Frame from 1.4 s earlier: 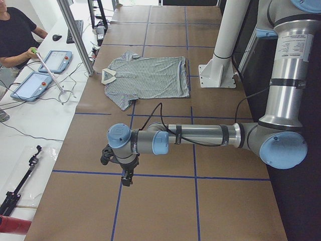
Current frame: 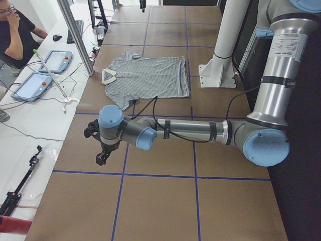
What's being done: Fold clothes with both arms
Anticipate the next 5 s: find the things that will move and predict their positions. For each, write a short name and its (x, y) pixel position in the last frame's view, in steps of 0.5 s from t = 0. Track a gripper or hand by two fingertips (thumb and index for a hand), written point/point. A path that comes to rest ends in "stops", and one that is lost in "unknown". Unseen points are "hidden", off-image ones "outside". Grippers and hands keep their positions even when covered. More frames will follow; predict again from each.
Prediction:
human hand: (11, 15)/(10, 11) (13, 18)/(12, 14) (15, 21)/(14, 17) (17, 24)/(16, 21) (9, 20)/(8, 16) (2, 16)/(1, 12) (2, 17)/(1, 13) stops
robot's left gripper: (104, 162)/(116, 148) (97, 155)/(110, 143) (94, 147)/(107, 135) (94, 146)/(106, 133) (95, 147)/(107, 134) (95, 146)/(107, 133) (95, 145)/(107, 133) (95, 144)/(107, 131) (96, 142)/(108, 130) stops
robot's right gripper: (144, 13)/(142, 10) (135, 27)/(133, 23) (132, 42)/(131, 38) (130, 51)/(130, 46) (130, 53)/(129, 48) (130, 54)/(129, 49) (129, 53)/(129, 52) (128, 52)/(128, 52) (129, 52)/(129, 52) stops

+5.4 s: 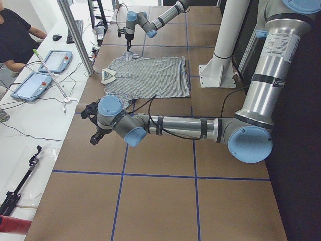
robot's left gripper: (97, 141)/(109, 129) (99, 140)/(110, 127) (99, 141)/(110, 127) (99, 141)/(110, 128) (101, 140)/(112, 126) (105, 123)/(114, 110) (116, 109)/(117, 97) (122, 112)/(121, 102) (124, 114)/(124, 104) (123, 114)/(123, 106) (123, 110)/(122, 108)
robot's right gripper: (129, 52)/(129, 52) (128, 51)/(128, 51) (130, 53)/(130, 53) (125, 61)/(125, 61) (125, 67)/(125, 67) (127, 67)/(127, 62) (134, 54)/(135, 47) (137, 41)/(137, 36) stops

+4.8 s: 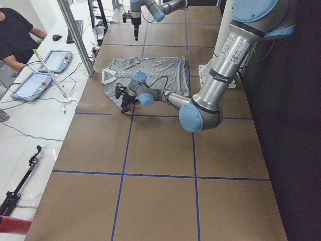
robot's left gripper: (123, 113)/(122, 107) (123, 107)/(123, 107) (124, 91)/(124, 91) (123, 80)/(123, 80) (123, 79)/(123, 78) (126, 77)/(125, 69) (138, 79)/(139, 70) (149, 81)/(150, 70) (150, 77)/(151, 66) stops
robot's right gripper: (137, 41)/(138, 35) (137, 42)/(138, 36) (137, 42)/(138, 36) (138, 41)/(138, 36) (138, 40)/(138, 35) (140, 39)/(140, 34) (154, 44)/(155, 39) (173, 54)/(173, 49) (179, 60)/(179, 54) (181, 61)/(181, 55) (183, 62)/(183, 56)

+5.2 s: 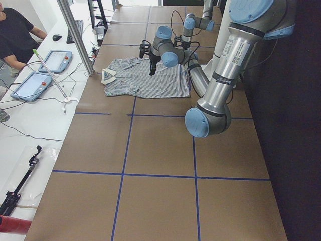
robot's left gripper: (151, 75)/(151, 64) (151, 75)/(151, 64) (151, 77)/(152, 66) (170, 84)/(167, 74) (184, 93)/(178, 85) (189, 97)/(183, 89) (190, 99)/(184, 91) (190, 100)/(184, 93) (188, 98)/(186, 95) (189, 96)/(188, 96) (190, 91)/(189, 91)
robot's right gripper: (184, 61)/(183, 56) (184, 60)/(184, 59) (184, 59)/(184, 59) (182, 58)/(182, 58) (181, 57)/(181, 56) (181, 57)/(181, 56) (181, 56)/(181, 56) (180, 56)/(180, 56) (180, 56)/(180, 56) (180, 56)/(180, 55) (180, 53)/(180, 52)

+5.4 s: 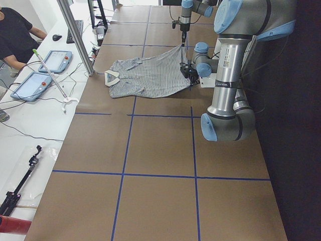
striped polo shirt: (150, 75) (156, 73) (158, 72) (154, 74) (150, 75) (146, 75) stops
robot's left gripper: (191, 86)/(191, 86) (199, 76)/(198, 76) (200, 75)/(200, 74) (184, 77)/(184, 76) (168, 79)/(168, 79) (149, 82)/(149, 82) (141, 86)/(140, 86) (135, 90)/(135, 90) (134, 92)/(133, 91) stops
robot's right gripper: (183, 47)/(183, 47) (194, 42)/(194, 42) (192, 42)/(192, 42) (174, 42)/(174, 42) (158, 42)/(158, 42) (145, 45)/(145, 45) (134, 49)/(134, 49) (130, 52)/(130, 52) stops

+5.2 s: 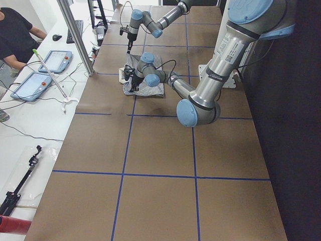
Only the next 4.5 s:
striped polo shirt: (143, 75) (143, 75) (143, 75) (143, 75) (143, 75) (143, 75) (143, 75) (151, 72) (158, 69) (168, 65)
robot's left gripper: (132, 92)/(132, 91) (129, 94)/(128, 87) (128, 93)/(126, 83) (129, 88)/(127, 78) (130, 87)/(128, 76) (130, 86)/(128, 76) (130, 86)/(128, 75) (130, 85)/(128, 75) (131, 82)/(130, 72) (135, 78)/(134, 67)
robot's right gripper: (129, 54)/(129, 54) (130, 55)/(131, 52) (139, 54)/(140, 49) (151, 57)/(153, 53) (155, 58)/(158, 53) (158, 60)/(160, 55) (159, 59)/(159, 58) (161, 57)/(161, 57) (178, 52)/(178, 52) (195, 48)/(195, 48)

